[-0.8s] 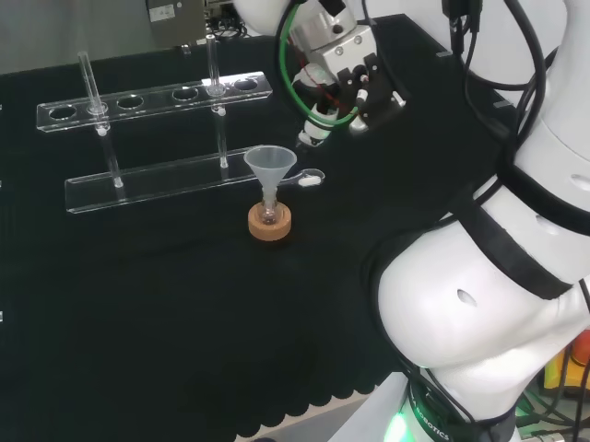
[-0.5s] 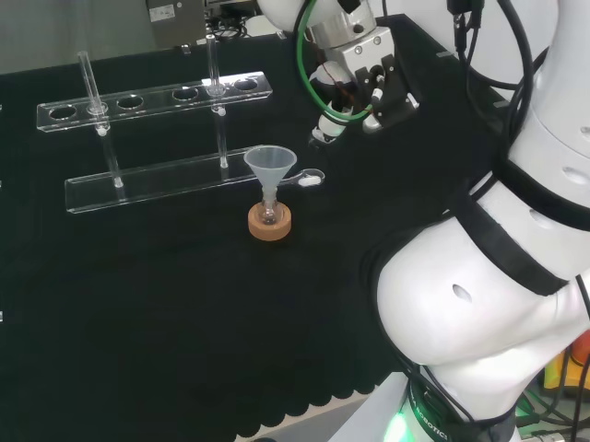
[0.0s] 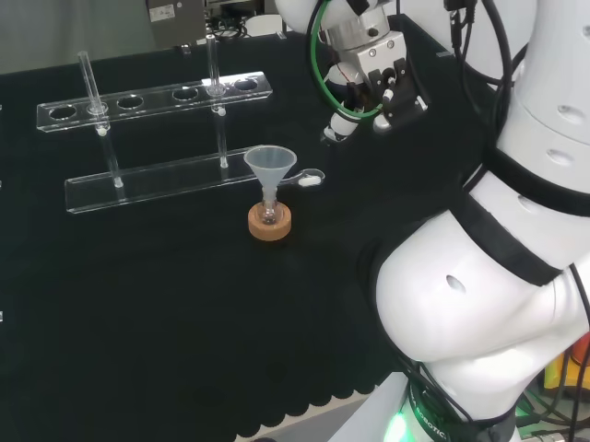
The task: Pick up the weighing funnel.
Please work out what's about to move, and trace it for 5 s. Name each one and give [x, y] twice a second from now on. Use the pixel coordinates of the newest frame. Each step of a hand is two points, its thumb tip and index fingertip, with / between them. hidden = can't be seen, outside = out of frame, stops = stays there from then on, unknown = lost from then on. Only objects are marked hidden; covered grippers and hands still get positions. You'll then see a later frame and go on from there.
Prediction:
robot hand: [324, 142]/[368, 129] [329, 151]/[368, 137] [324, 162]/[362, 147] [320, 172]/[356, 157] [314, 180]/[349, 166] [310, 185]/[345, 172] [308, 187]/[342, 175] [306, 189]/[340, 177] [306, 191]/[333, 178] [305, 192]/[325, 176] [305, 192]/[320, 174]

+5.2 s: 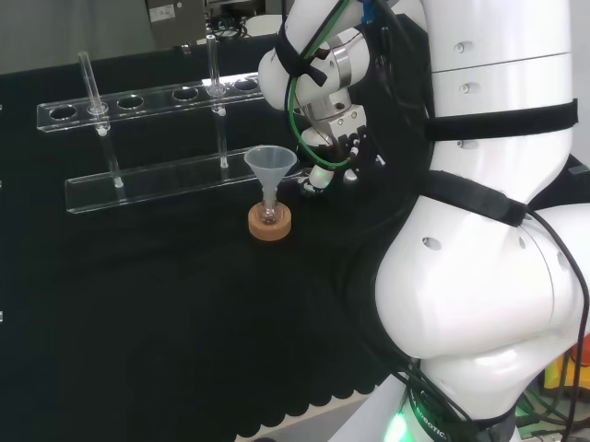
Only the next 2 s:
glass weighing funnel with white powder: [301, 178] [301, 178] [304, 174] [308, 170] [318, 154]
robot hand: [304, 192]/[318, 173] [305, 193]/[318, 174] [309, 189]/[321, 170] [314, 184]/[325, 166] [324, 168]/[336, 150]

